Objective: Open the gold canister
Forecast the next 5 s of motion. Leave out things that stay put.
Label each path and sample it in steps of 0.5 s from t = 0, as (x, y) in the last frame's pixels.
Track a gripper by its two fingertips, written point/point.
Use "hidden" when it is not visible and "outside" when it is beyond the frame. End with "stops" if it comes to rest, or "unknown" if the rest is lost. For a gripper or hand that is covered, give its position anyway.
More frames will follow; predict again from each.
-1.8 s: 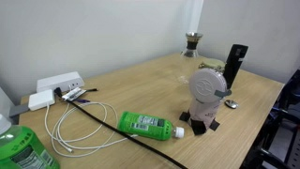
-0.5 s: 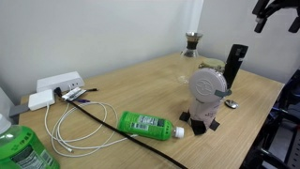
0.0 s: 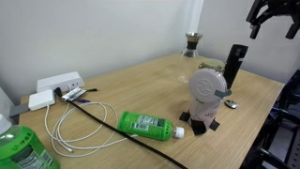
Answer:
gripper: (287, 38)/(254, 38) (287, 44)/(251, 43) (257, 57)/(230, 50) (256, 57)/(229, 50) (252, 60)/(229, 51) (239, 62)/(222, 51) (236, 66)/(221, 56) (236, 70)/(223, 59) (235, 69)/(222, 59) (234, 70)/(222, 60) (227, 69)/(222, 65)

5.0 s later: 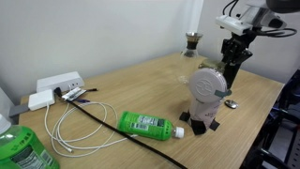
gold canister with hinged lid: (207, 81) (207, 81) (207, 81) (207, 81) (207, 81) (205, 80) (205, 80) (205, 80) (202, 80) stops
gripper: (227, 69)/(222, 65) (226, 68)/(222, 65) (226, 68)/(223, 65) (226, 68)/(223, 65) (225, 67)/(222, 64) (223, 66)/(220, 64) (223, 66)/(220, 64) (224, 66)/(221, 63) (220, 63)/(217, 60) stops

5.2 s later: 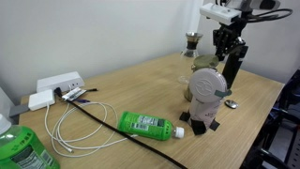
gripper: (220, 60)/(217, 58) (218, 61)/(215, 58) (219, 61)/(216, 59) (218, 62)/(215, 60) (211, 58)/(207, 56) (212, 58)/(208, 55) (212, 57)/(208, 55) (213, 57)/(209, 54) (213, 57)/(209, 55) (212, 56)/(208, 54) (212, 54)/(208, 52)

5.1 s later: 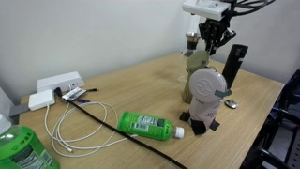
gripper: (212, 54)/(207, 52) (210, 53)/(206, 51) (209, 51)/(205, 49) (209, 51)/(204, 49) (207, 50)/(203, 48) (205, 49)/(201, 47) (204, 48)/(199, 46) (201, 48)/(196, 45) (197, 47)/(193, 44) (197, 47)/(192, 45) (194, 48)/(189, 46)

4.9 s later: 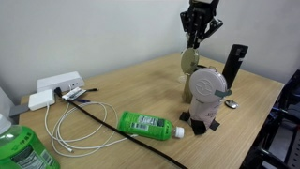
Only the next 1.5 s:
gripper: (195, 48)/(190, 46) (191, 47)/(186, 45) (180, 37)/(175, 34) (177, 28)/(162, 22)

